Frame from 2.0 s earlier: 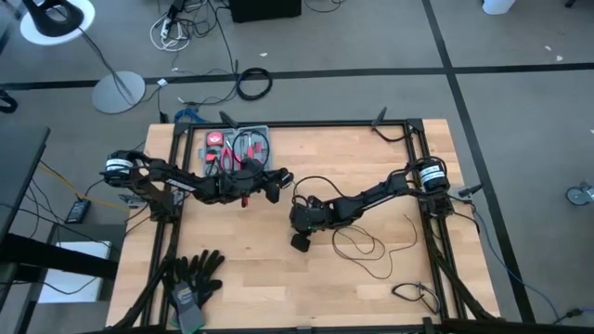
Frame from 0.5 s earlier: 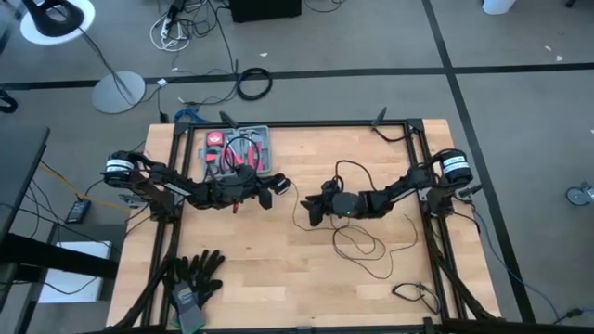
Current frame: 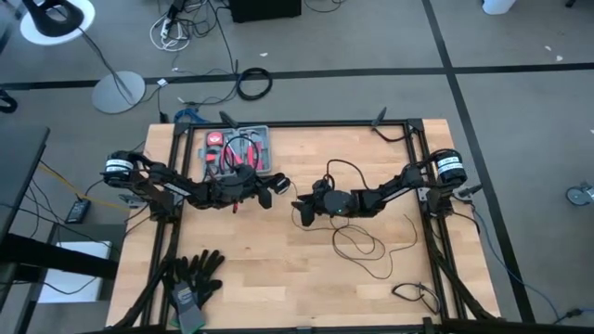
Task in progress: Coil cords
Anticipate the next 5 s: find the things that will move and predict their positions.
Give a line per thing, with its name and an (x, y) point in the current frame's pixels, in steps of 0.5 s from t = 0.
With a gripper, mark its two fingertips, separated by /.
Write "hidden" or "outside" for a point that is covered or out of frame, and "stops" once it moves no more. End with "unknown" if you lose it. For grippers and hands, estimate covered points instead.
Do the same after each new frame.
white cord spool: (282, 186) (283, 186) (286, 185) hidden (279, 202) (280, 202) (280, 202) (280, 202) (280, 202) (282, 202) (286, 200)
robot's left gripper: (276, 177)/(276, 177) (276, 177)/(276, 177) (279, 176)/(279, 176) (276, 188)/(276, 188) (278, 194)/(278, 194) (277, 194)/(277, 194) (277, 194)/(277, 194) (278, 194)/(278, 194) (277, 193)/(277, 193) (279, 193)/(279, 193) (285, 188)/(285, 188)
robot's right gripper: (292, 203)/(298, 198) (295, 202)/(295, 202) (283, 213)/(283, 213) (269, 208)/(269, 208) (289, 195)/(289, 194) (303, 202)/(306, 198) (320, 202)/(323, 197) (310, 209)/(312, 205) (304, 215)/(307, 208) (309, 212)/(309, 211) (303, 215)/(303, 215)

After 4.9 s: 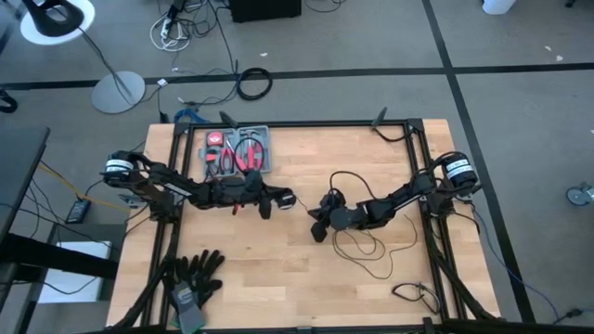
thin black cord: (357, 241) (347, 240) (342, 237) (341, 236) (341, 237) (342, 238) (341, 238) stops
robot's right gripper: (308, 213)/(308, 213) (276, 220)/(276, 220) (271, 204)/(271, 204) (296, 209)/(296, 208) (322, 205)/(323, 204) (324, 209)/(325, 207) (301, 223)/(303, 214) (294, 231)/(295, 222) (295, 222)/(295, 221) (282, 217)/(282, 217) (281, 194)/(281, 194)

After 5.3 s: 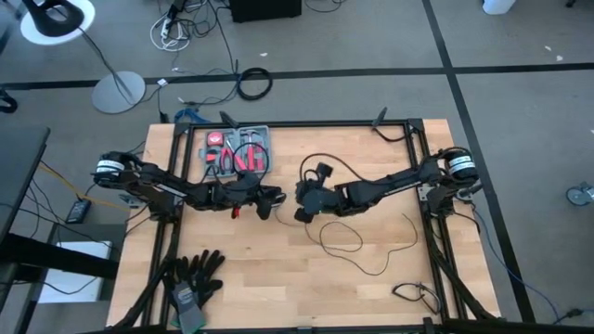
robot's right gripper: (299, 183)/(299, 183) (308, 206)/(308, 206) (300, 223)/(301, 220) (303, 235)/(305, 225) (310, 234)/(311, 228) (308, 229)/(308, 229) (279, 230)/(279, 230) (285, 187)/(285, 187) (298, 190)/(298, 190) (298, 199)/(298, 199) (286, 215)/(286, 215)

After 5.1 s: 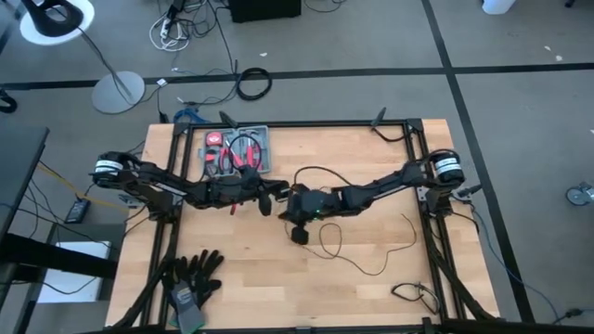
robot's left gripper: (282, 182)/(282, 182) (281, 185)/(281, 185) (281, 186)/(281, 186) (281, 186)/(281, 186) (281, 177)/(281, 177) (279, 182)/(279, 182) (279, 189)/(279, 189) (277, 193)/(277, 193) (275, 192)/(275, 192) (276, 191)/(276, 191) (282, 189)/(282, 189)
robot's right gripper: (280, 216)/(280, 216) (276, 195)/(276, 195) (287, 183)/(287, 183) (314, 190)/(314, 190) (298, 209)/(298, 209) (269, 206)/(269, 206) (274, 190)/(274, 190) (291, 192)/(293, 189) (297, 207)/(299, 203) (297, 203)/(297, 202) (300, 203)/(300, 203)

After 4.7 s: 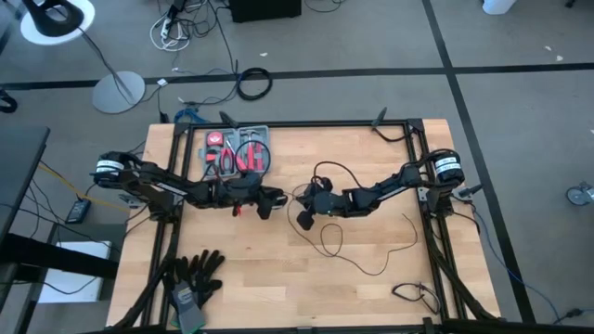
white cord spool: (279, 200) (280, 197) (281, 193) (280, 190) stops
robot's left gripper: (278, 190)/(278, 190) (283, 185)/(283, 185) (280, 183)/(280, 183) (277, 183)/(277, 183) (277, 176)/(277, 176) stops
robot's right gripper: (297, 199)/(297, 199) (298, 207)/(298, 207) (283, 201)/(283, 201) (321, 193)/(321, 193) (314, 201)/(314, 200) (296, 200)/(297, 197) (293, 200)/(297, 192) (293, 196)/(295, 188) (290, 188)/(291, 184) (290, 192)/(291, 188) (283, 197)/(285, 190)

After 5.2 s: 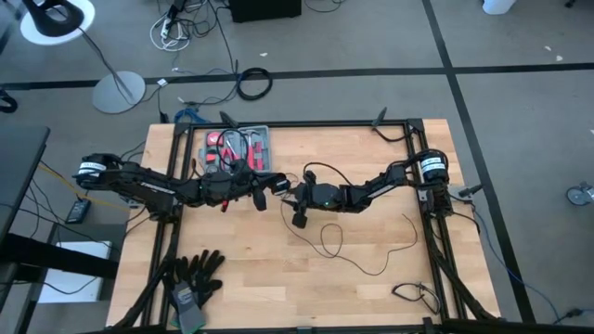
white cord spool: (280, 186) (281, 186) (282, 186) (284, 185) (289, 181) stops
robot's left gripper: (277, 175)/(277, 175) (277, 174)/(277, 174) (277, 174)/(277, 174) (280, 171)/(280, 171) (287, 163)/(287, 163) stops
robot's right gripper: (281, 199)/(283, 192) (281, 198)/(282, 198) (300, 211)/(300, 211) (326, 205)/(326, 205) (307, 202)/(307, 201) (294, 202)/(297, 195) (297, 203)/(302, 194) (299, 196)/(303, 190) (298, 192)/(299, 190) (297, 195)/(297, 195) (281, 199)/(281, 199)

